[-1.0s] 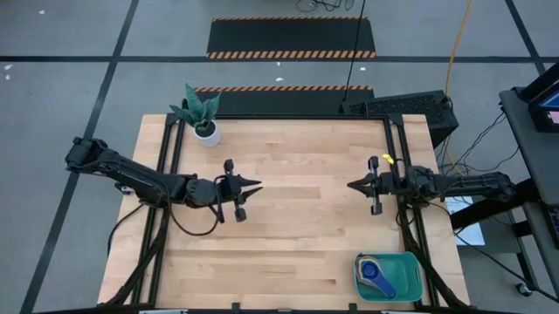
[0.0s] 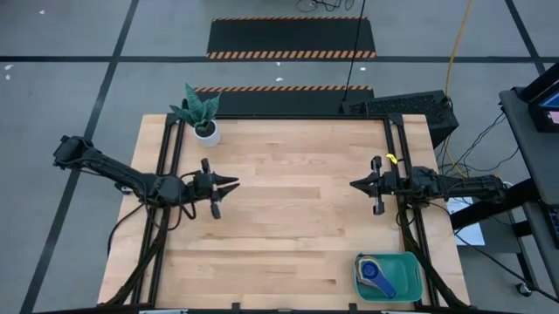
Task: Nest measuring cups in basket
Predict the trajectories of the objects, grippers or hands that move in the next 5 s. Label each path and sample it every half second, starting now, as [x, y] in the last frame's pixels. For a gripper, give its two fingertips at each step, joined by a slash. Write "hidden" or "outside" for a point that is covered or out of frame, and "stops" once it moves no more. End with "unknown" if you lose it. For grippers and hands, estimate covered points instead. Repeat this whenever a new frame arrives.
robot's left gripper: [239, 180]/[240, 184] [239, 181]/[240, 185] [235, 190]/[236, 195] [226, 201]/[225, 206] [225, 195]/[224, 200] [229, 187]/[228, 191] [224, 183]/[223, 188] [219, 177]/[219, 182] [223, 181]/[222, 184] [220, 185]/[220, 185] [219, 188]/[219, 188]

